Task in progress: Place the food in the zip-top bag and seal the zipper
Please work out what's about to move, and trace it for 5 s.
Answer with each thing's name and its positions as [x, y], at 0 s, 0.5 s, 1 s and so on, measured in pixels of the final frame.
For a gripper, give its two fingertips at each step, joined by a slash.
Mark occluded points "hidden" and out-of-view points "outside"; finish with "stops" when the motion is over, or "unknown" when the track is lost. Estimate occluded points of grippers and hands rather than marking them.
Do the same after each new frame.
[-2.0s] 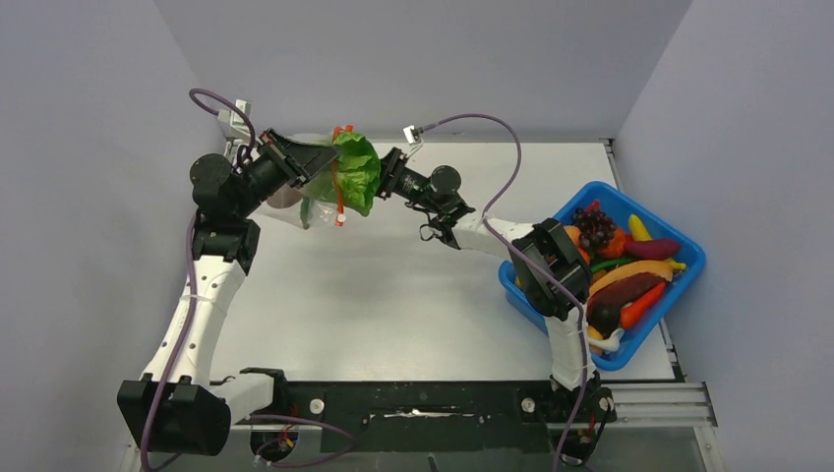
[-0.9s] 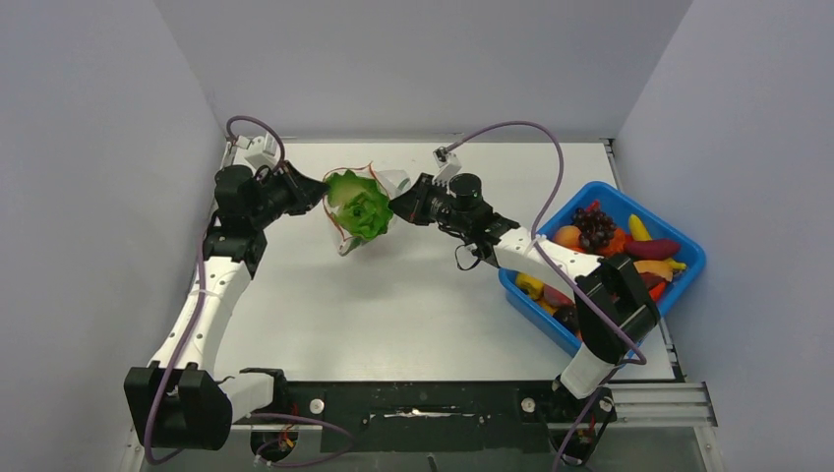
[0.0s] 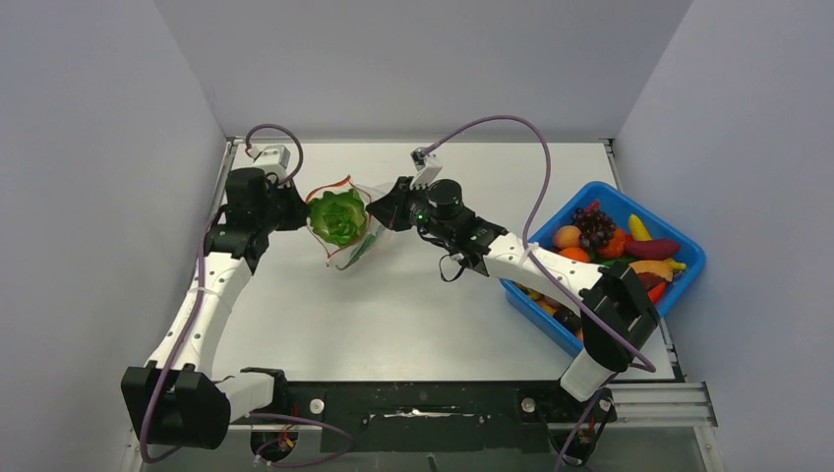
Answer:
clear zip-top bag with orange zipper: [348, 220] [353, 228] [358, 234] [362, 229] [365, 226] [342, 225] [335, 223] [346, 228] [359, 234] [375, 242] [376, 244]
green lettuce: [339, 216] [346, 229] [353, 239] [358, 234] [361, 229] [337, 228] [330, 226] [344, 228] [360, 231] [378, 235] [379, 235]
brown and white mushroom: hidden hidden hidden hidden hidden hidden [311, 265] [322, 269] [328, 271] hidden hidden
robot's left gripper: [308, 208]/[308, 208] [315, 195]/[322, 196] [318, 215]/[332, 215] [331, 239]/[347, 239] [334, 234]/[341, 233] [330, 217]/[330, 217] [333, 193]/[333, 193] [353, 176]/[353, 176] [349, 199]/[357, 201] [350, 235]/[364, 243] [356, 240]/[363, 244]
robot's right gripper: [369, 208]/[369, 208] [372, 204]/[372, 204] [374, 204]/[374, 204] [383, 195]/[383, 195] [383, 194]/[383, 194] [388, 196]/[388, 196] [399, 186]/[399, 186] [374, 198]/[374, 198] [391, 237]/[391, 237] stops

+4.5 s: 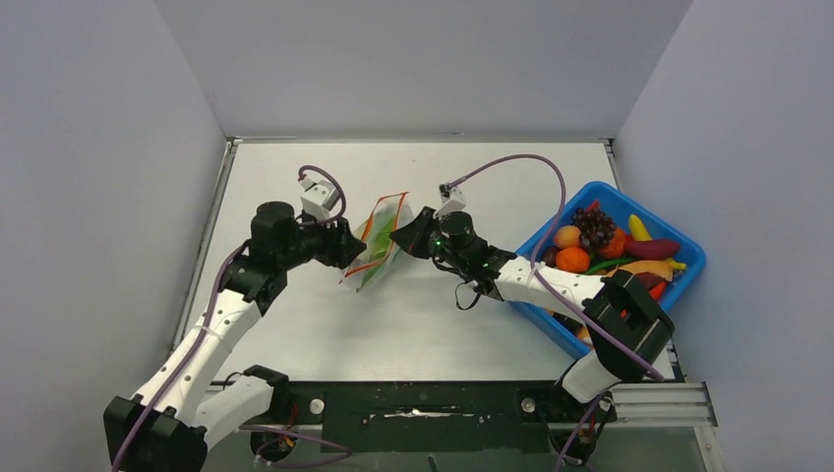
clear zip-top bag with orange zipper: [375, 243] [376, 244] [367, 219] [356, 210] [360, 236] [361, 243] stops
green lettuce: [379, 235] [379, 235] [366, 216] [355, 208] [362, 229] [361, 237] stops
robot's left gripper: [349, 236]/[364, 244] [357, 240]/[363, 243] [347, 191]/[347, 191] [338, 198]/[338, 198] [345, 217]/[345, 217] [341, 235]/[341, 235] [341, 249]/[341, 249] stops
robot's right gripper: [394, 235]/[394, 235] [395, 237]/[395, 237] [401, 207]/[401, 207] [389, 217]/[389, 217] [390, 234]/[398, 235] [431, 226]/[459, 224] [492, 233]/[525, 234] [548, 243]/[566, 245] [561, 242]/[591, 251] [556, 251]/[591, 262] [558, 258]/[589, 267]

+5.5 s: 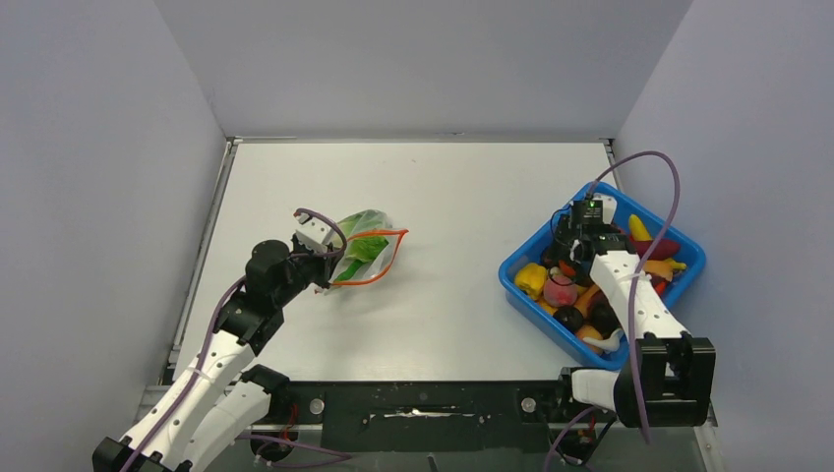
orange fruit: [571, 263] hidden [573, 241] [510, 224] [427, 243] [391, 237] [384, 231] [378, 238] [358, 264] stops
robot's left gripper: [343, 250]/[343, 250] [344, 249]/[344, 249] [349, 241]/[349, 241] [354, 228]/[354, 228] stops
robot's right gripper: [564, 257]/[591, 265] [568, 248]/[596, 257] [562, 234]/[591, 244] [499, 220]/[524, 225] [413, 244]/[436, 243] [382, 236]/[403, 237] [370, 225]/[392, 228] [365, 237]/[388, 241] [361, 245]/[391, 248] [388, 244]/[417, 247] [402, 249]/[405, 250]

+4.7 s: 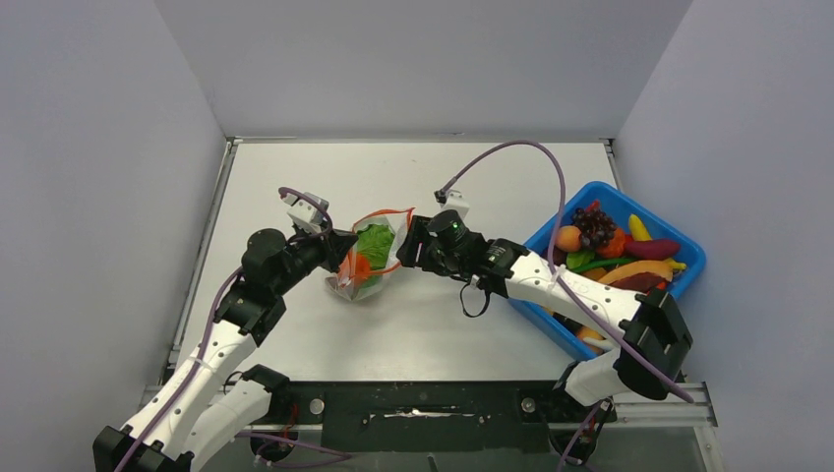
clear zip-top bag with orange zipper: [369, 254] [363, 249] [358, 244] [355, 241] [359, 245] [364, 249] stops
green lettuce: [373, 248] [368, 242] [363, 236] [360, 232] [360, 233] stops
orange fruit: [356, 267] [349, 264] [342, 261] [338, 259] [338, 262] [341, 266] hidden hidden hidden hidden hidden
brown and white mushroom: [340, 284] [333, 277] [326, 270] [322, 265] hidden hidden hidden hidden hidden hidden hidden
robot's left gripper: [356, 234]/[356, 234] [343, 216]/[343, 216] [308, 182]/[308, 182] [339, 232]/[339, 232] [355, 240]/[355, 240] [357, 254]/[357, 254] stops
robot's right gripper: [401, 254]/[421, 256] [389, 227]/[389, 227] [367, 201]/[367, 201] [393, 237]/[394, 238] [406, 236]/[423, 239] [472, 230]/[495, 235] [541, 240]/[565, 250] [577, 221]/[602, 238] [591, 225]/[609, 241] [590, 230]/[606, 246] [594, 235]/[600, 240]

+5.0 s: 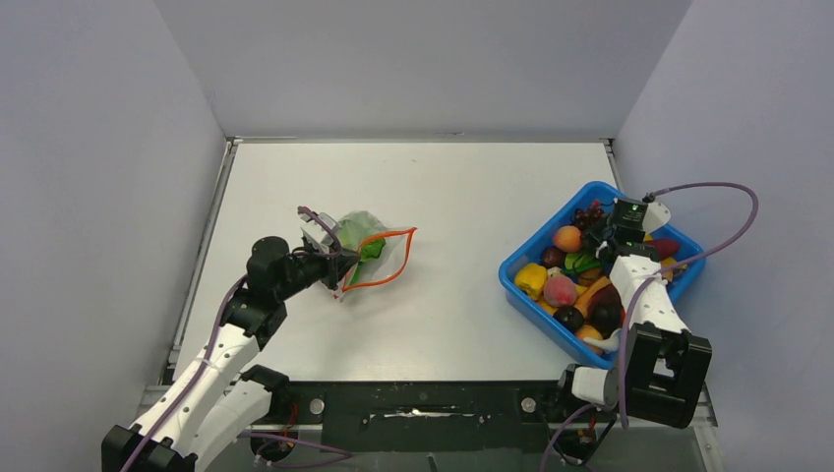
clear zip-top bag with orange zipper: [367, 253] [367, 253] [367, 253] [371, 257] [388, 265] stops
green lettuce: [362, 239] [362, 239] [362, 239] [371, 247] [390, 265] [393, 267] [392, 267] [392, 269] stops
orange fruit: hidden hidden hidden [347, 276] [366, 292] [370, 295] stops
bunch of dark red grapes: [593, 223] [594, 227] [595, 232] [606, 224] [586, 207] [523, 208] [464, 214] [413, 218] [405, 231] [399, 244] [403, 253]
brown and white mushroom: hidden hidden hidden [334, 287] [354, 304] stops
robot's right gripper: [595, 235]/[599, 240] [602, 230]/[605, 234] [613, 231]/[616, 234] [626, 209]/[629, 212] [605, 192]/[609, 194] [537, 193]/[541, 194] [462, 195]/[465, 194] [419, 198]/[422, 197] [409, 193]/[411, 191] [403, 228]/[405, 225] [402, 239]/[404, 236]

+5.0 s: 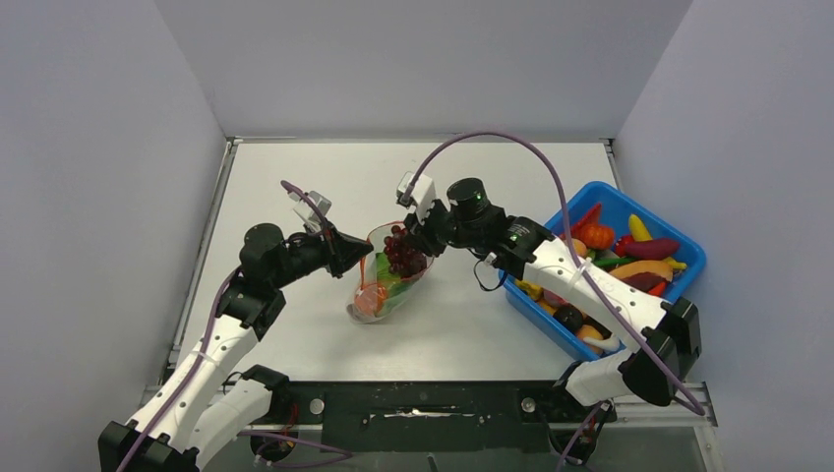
clear zip-top bag with orange zipper: [390, 270] [390, 270] [390, 270] [389, 271] [387, 272] [384, 268] [367, 261] [357, 262] stops
green lettuce: [391, 274] [391, 277] [391, 278] [390, 278] [390, 279] [387, 275] [373, 261] [364, 257] [360, 256] stops
orange fruit: [371, 299] [371, 299] [370, 299] [370, 298] [370, 297] [368, 295] [346, 286] [331, 282] [331, 280] stops
bunch of dark red grapes: [404, 252] [398, 261] [399, 261] [397, 261] [394, 261] [388, 256] [372, 249] [363, 253] [364, 258] [366, 262] [367, 266]
brown and white mushroom: [358, 309] [358, 309] [357, 309] [357, 309] [357, 309] [355, 307] [332, 294] hidden hidden hidden hidden
robot's left gripper: [372, 244]/[372, 244] [372, 244]/[372, 244] [372, 244]/[372, 244] [372, 245]/[372, 245] [371, 244]/[371, 244] [359, 241]/[359, 241] [343, 230]/[343, 230] [338, 237]/[338, 237] [343, 248]/[343, 248] stops
robot's right gripper: [404, 237]/[406, 234] [389, 252]/[392, 247] [387, 247]/[397, 236] [387, 249]/[390, 246] [389, 256]/[394, 253] [391, 242]/[413, 228] [438, 221]/[478, 216] [497, 226]/[534, 236] [548, 240]/[570, 251] [568, 239]/[593, 256] [561, 245]/[588, 263]

